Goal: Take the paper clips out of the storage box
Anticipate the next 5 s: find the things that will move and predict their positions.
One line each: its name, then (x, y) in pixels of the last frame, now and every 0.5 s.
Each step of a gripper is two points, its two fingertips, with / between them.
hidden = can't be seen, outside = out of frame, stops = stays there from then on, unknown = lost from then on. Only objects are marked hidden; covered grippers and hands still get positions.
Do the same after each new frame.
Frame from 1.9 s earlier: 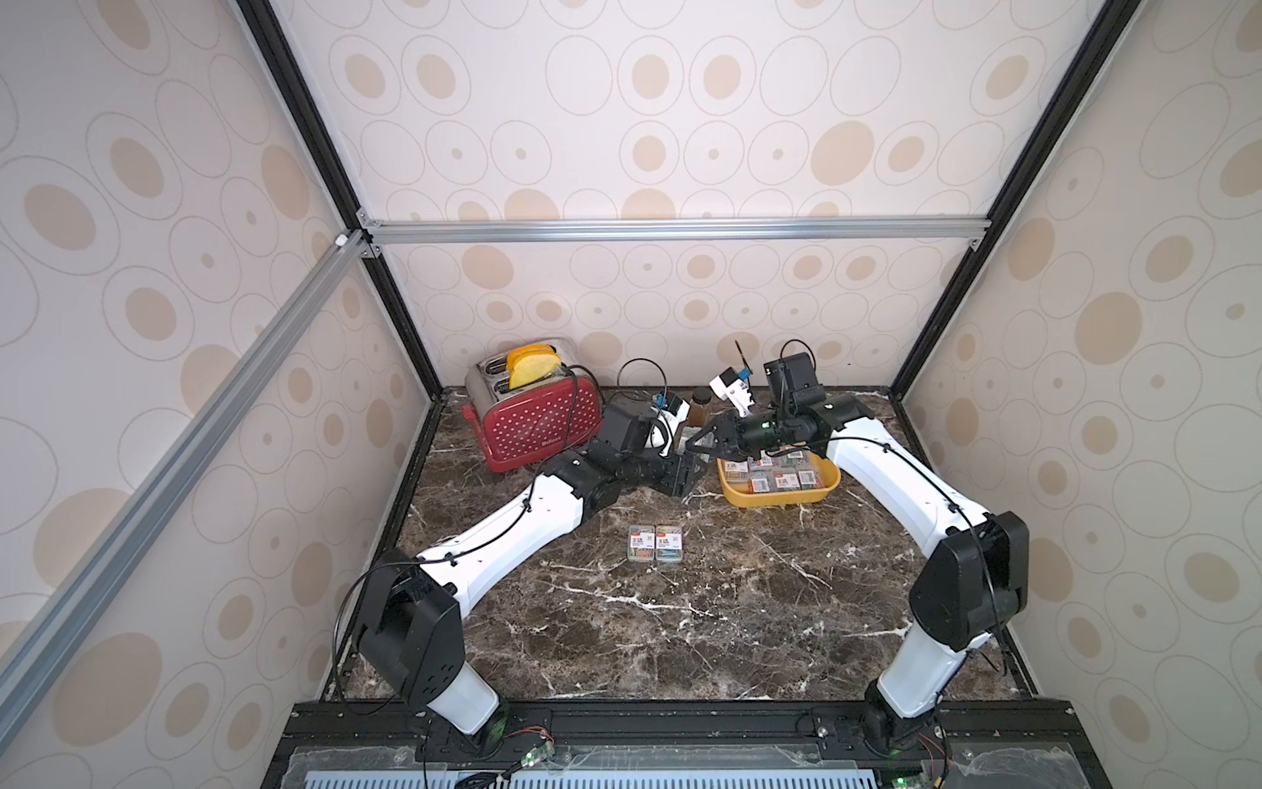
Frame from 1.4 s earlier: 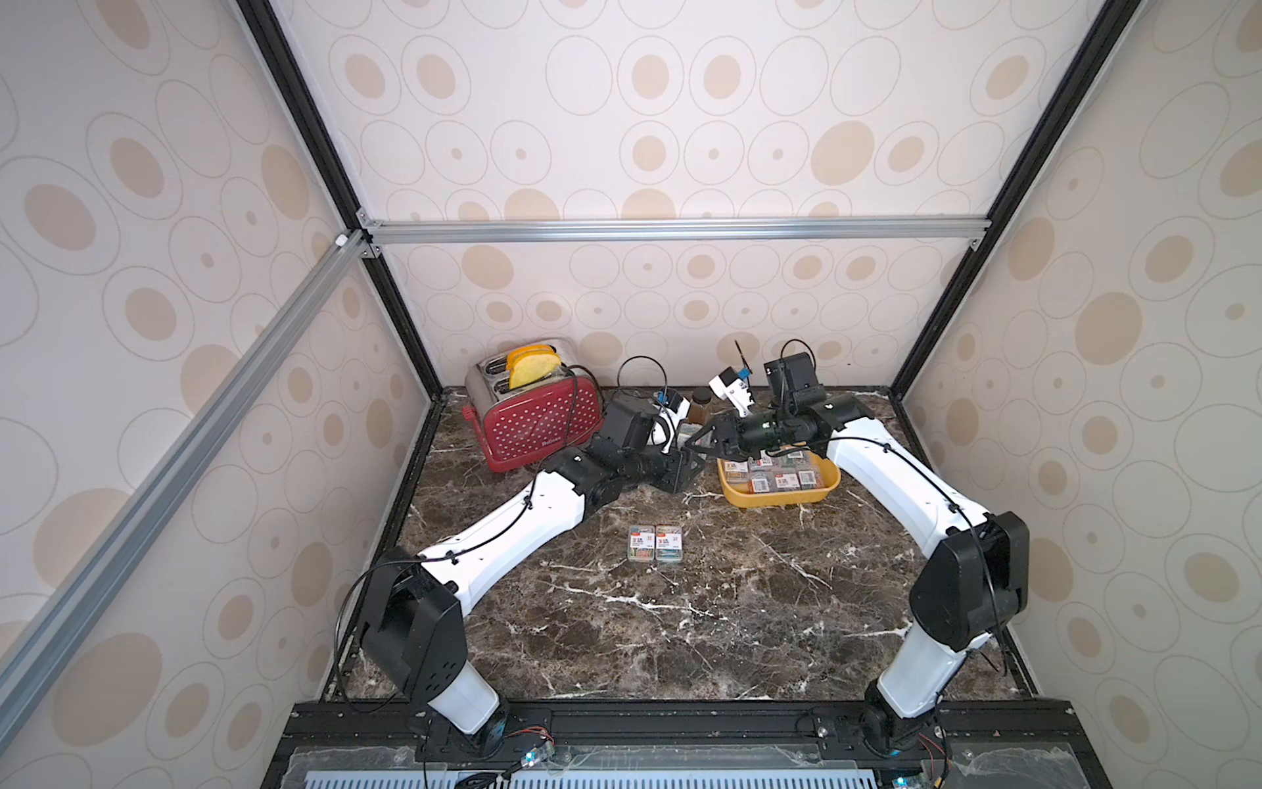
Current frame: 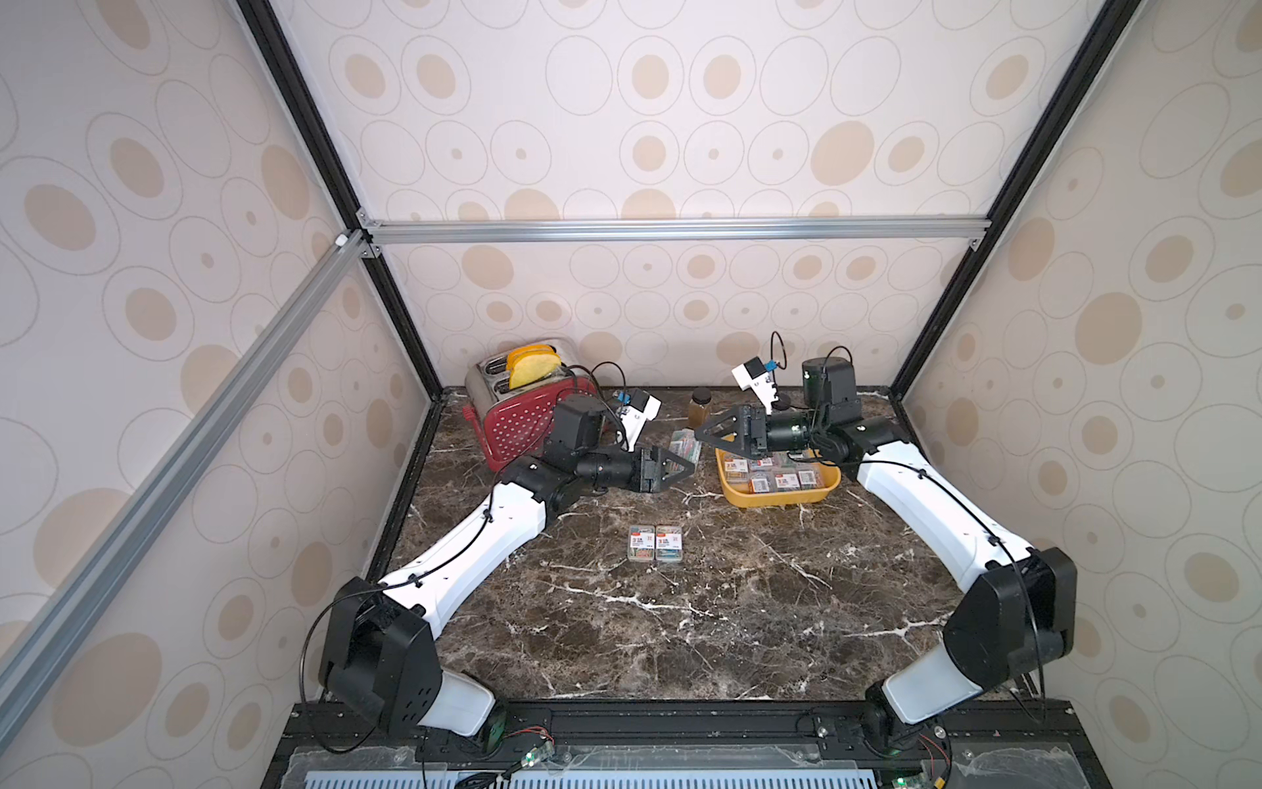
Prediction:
clear paper clip box, greenish clips: (684, 448) (695, 429) (706, 410) (712, 418) (715, 443) (713, 503) (709, 536) (708, 539) stops
robot's left gripper: (676, 469)/(690, 469) (698, 446)/(706, 440) (706, 432)/(710, 422) (707, 433)/(711, 424) (663, 432)/(678, 419) (609, 450)/(639, 443) (576, 471)/(616, 468) (575, 476)/(616, 473) stops
robot's right gripper: (697, 430)/(710, 443) (700, 406)/(702, 417) (708, 395)/(706, 403) (710, 396)/(709, 404) (714, 417)/(722, 423) (703, 488)/(721, 490) (694, 527)/(714, 527) (692, 527)/(713, 526) stops

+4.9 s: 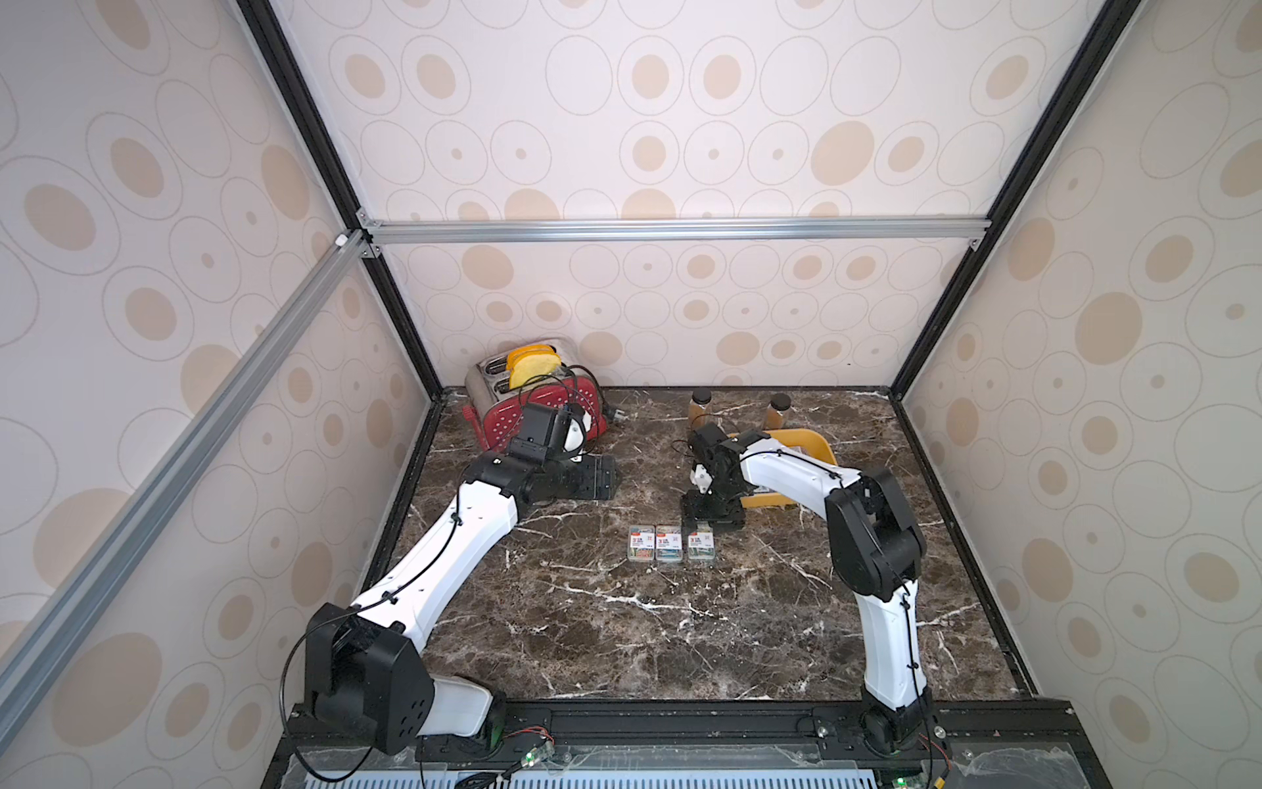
robot's left gripper: (581, 480)/(622, 478) (582, 480)/(622, 479) (582, 480)/(623, 479) (583, 479)/(623, 478) (583, 480)/(623, 478) (582, 475)/(625, 473) (583, 460)/(629, 459) stops
robot's right gripper: (684, 532)/(714, 534) (686, 525)/(717, 527) (696, 527)/(717, 530) (693, 534)/(712, 537) (691, 535)/(709, 538) (687, 510)/(714, 512) (726, 450)/(757, 450) (746, 461)/(776, 459) (751, 480)/(788, 476) (756, 483)/(797, 480) (754, 478)/(787, 476)

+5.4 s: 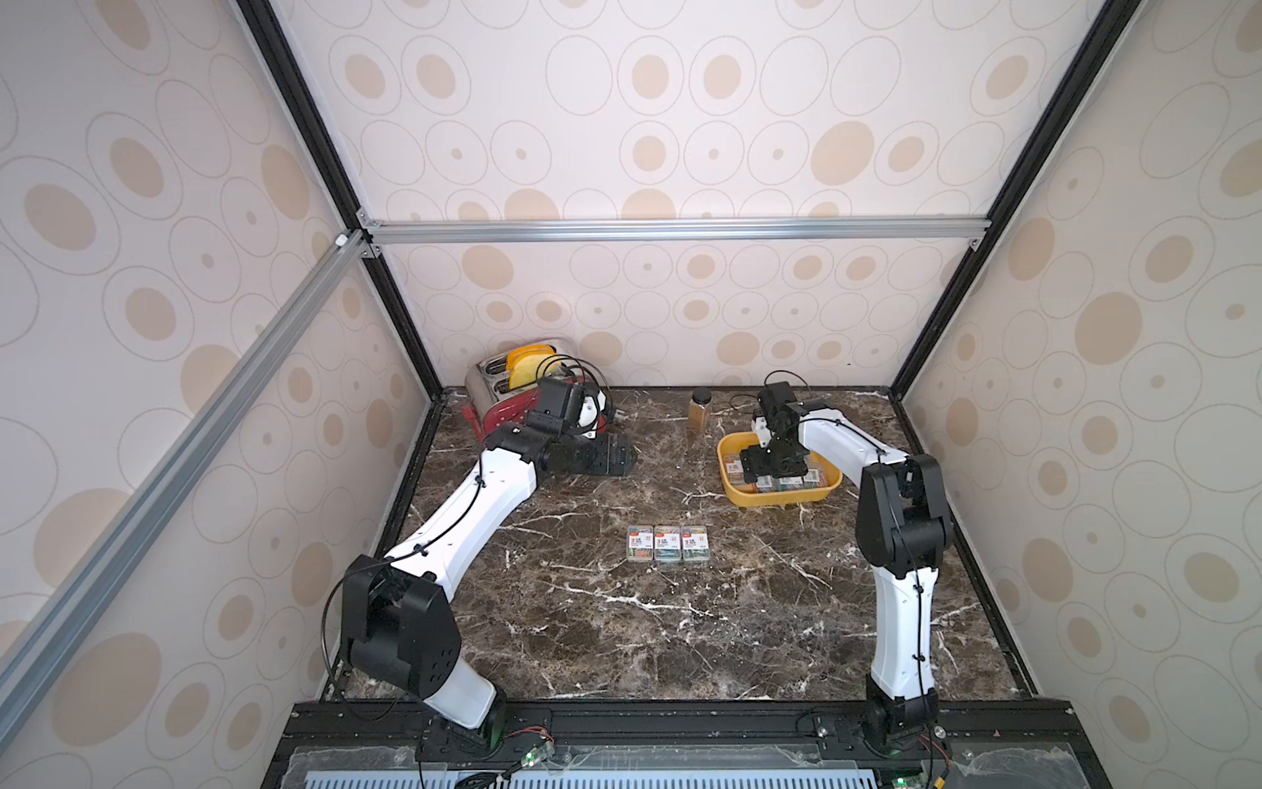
clear paper clip box, red label: (761, 481) (760, 482) (759, 473) (754, 443) (725, 428) (700, 417) (683, 408) (674, 408) (670, 410) (660, 423) (643, 444)
robot's left gripper: (593, 459)/(637, 457) (594, 458)/(638, 456) (595, 458)/(638, 456) (600, 456)/(643, 454) (626, 442)/(660, 440) (650, 427)/(671, 412) (660, 411)/(675, 394) (665, 400)/(676, 388) (667, 398)/(674, 390) (657, 410)/(669, 401) (634, 432)/(652, 420)
robot's right gripper: (746, 478)/(780, 476) (749, 480)/(772, 479) (749, 489)/(772, 488) (750, 437)/(773, 437) (714, 431)/(729, 436) (700, 409)/(702, 416) (675, 408)/(671, 415) (667, 409)/(663, 417) (664, 408)/(660, 416) (668, 406)/(666, 420) (670, 443)/(683, 441)

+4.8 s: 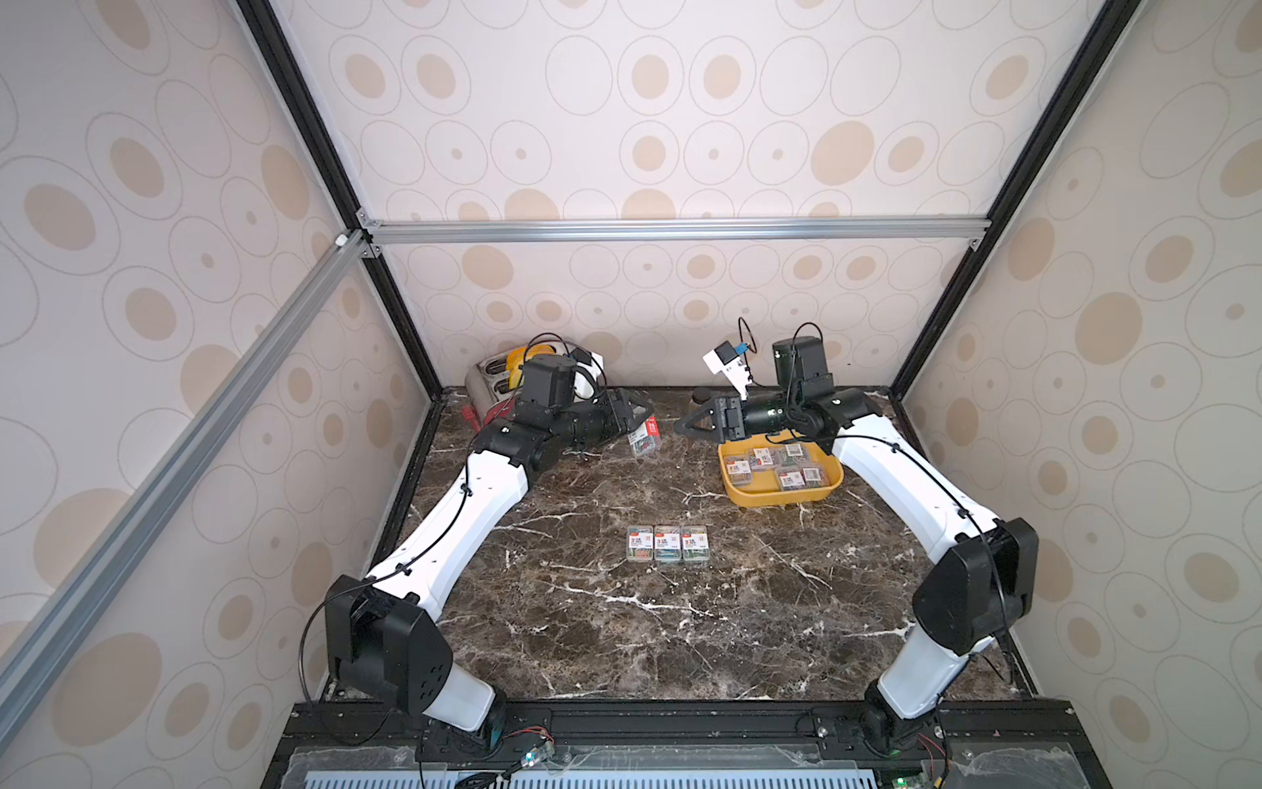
clear paper clip box, red label: (643, 436) (645, 460) (649, 462) (652, 461) (658, 454) (668, 442) (668, 440) (668, 445) (665, 456) (669, 462) (677, 469)
robot's left gripper: (636, 422)/(653, 412) (637, 447)/(656, 436) (642, 449)/(662, 439) (643, 450)/(663, 440) (634, 439)/(662, 428) (650, 428)/(668, 423) (662, 426)/(669, 424) (661, 432)/(665, 430) (653, 444)/(660, 441) (664, 454)/(671, 451) (667, 458)/(676, 453)
robot's right gripper: (675, 425)/(686, 428) (659, 462)/(674, 455) (655, 468)/(667, 464) (653, 471)/(659, 469) (668, 460)/(671, 460) (676, 457)/(675, 458) (675, 448)/(674, 450) (675, 448)/(675, 453) (664, 478)/(689, 466) stops

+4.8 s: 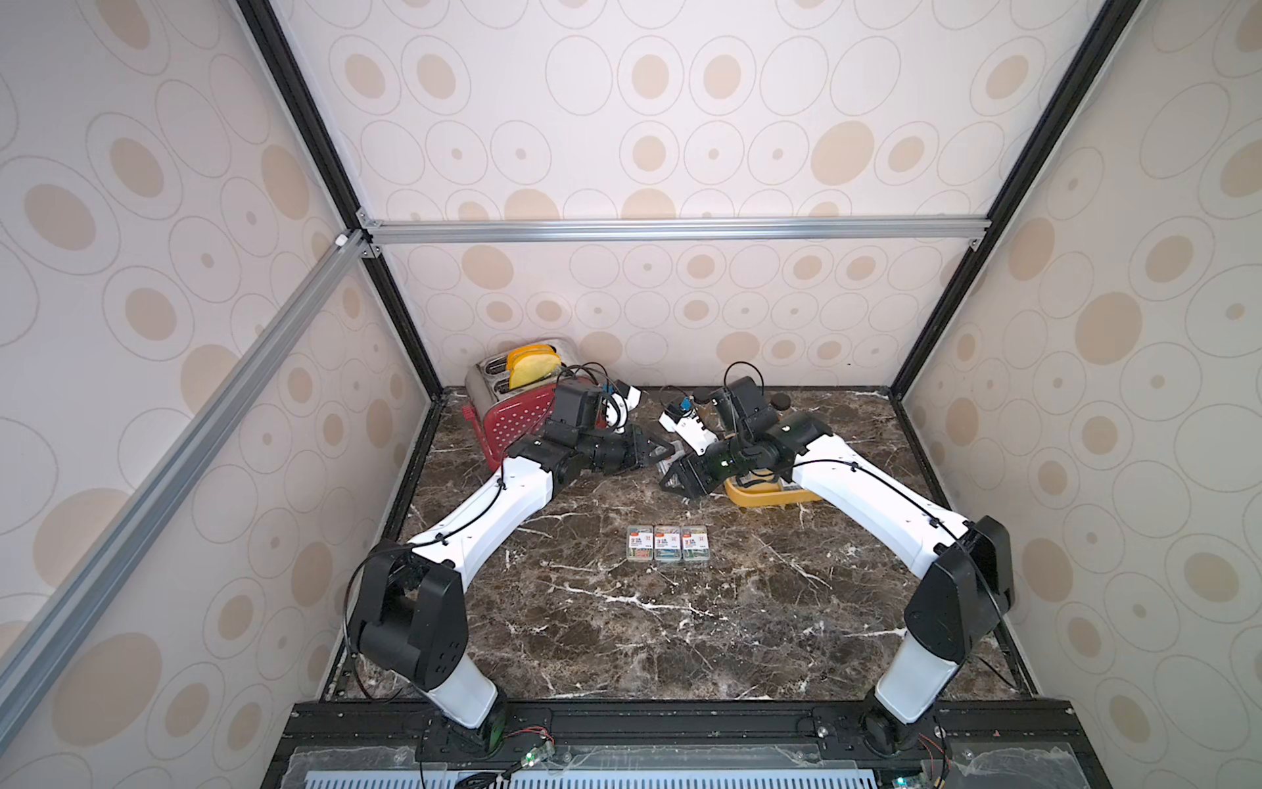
clear paper clip box, red label: (672, 464) (684, 477) (698, 499) (711, 521) (722, 538) stops
robot's left gripper: (667, 457)/(674, 453) (648, 473)/(677, 462) (616, 472)/(649, 460) (616, 475)/(649, 463) (617, 477)/(650, 465) (619, 476)/(652, 464) (620, 475)/(652, 463) (620, 474)/(652, 462) (620, 474)/(652, 462) (618, 463)/(653, 452) (615, 455)/(654, 446)
robot's right gripper: (663, 482)/(681, 471) (679, 501)/(699, 491) (719, 546)/(742, 543) (720, 549)/(742, 548) (716, 550)/(741, 548) (720, 541)/(750, 541) (722, 532)/(743, 534) (722, 535)/(735, 538) (722, 537)/(736, 539) (724, 501)/(751, 502) (742, 465)/(772, 463)

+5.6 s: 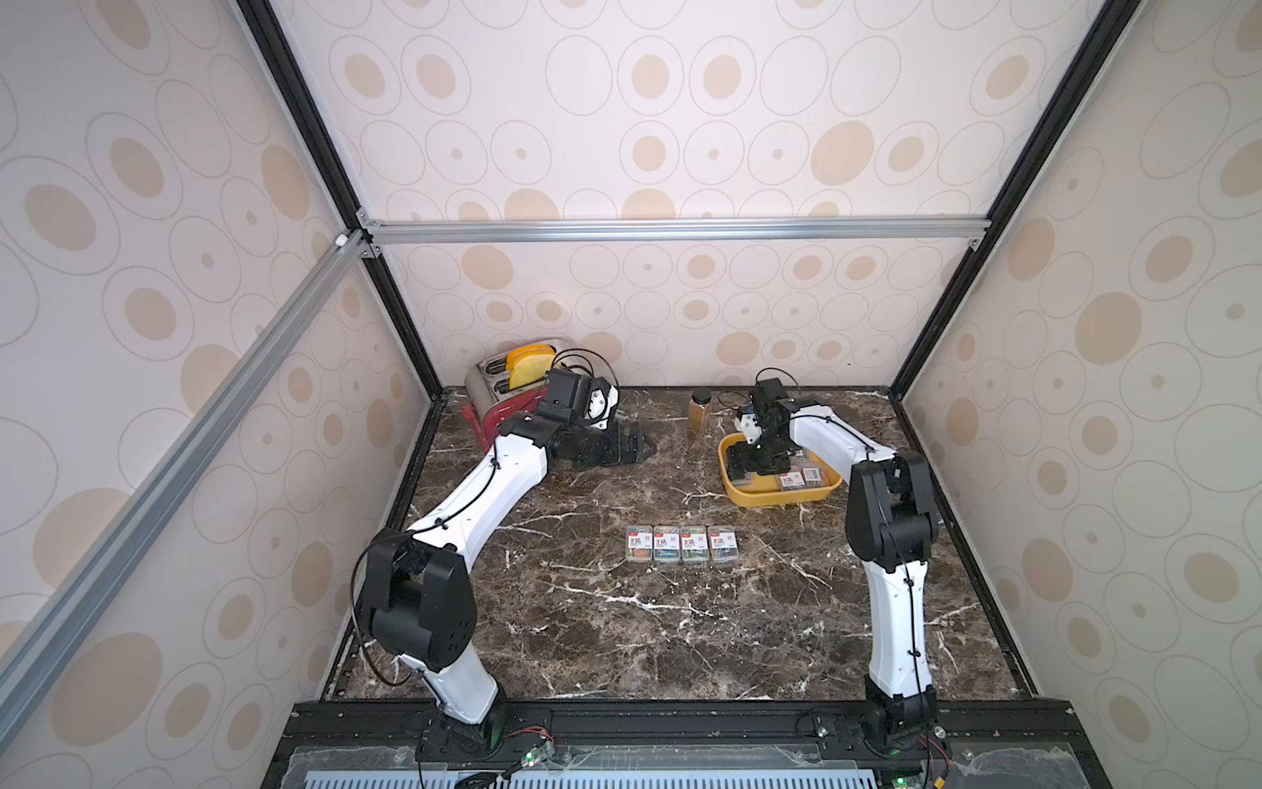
robot's right gripper: (729, 475)/(759, 474) (731, 477)/(753, 476) (737, 468)/(758, 467) (750, 457)/(771, 457) (750, 529)/(773, 529) (745, 552)/(767, 553) (744, 549)/(766, 551) (741, 549)/(769, 552) (742, 529)/(772, 531) (765, 526)/(792, 527) (769, 534)/(795, 536)

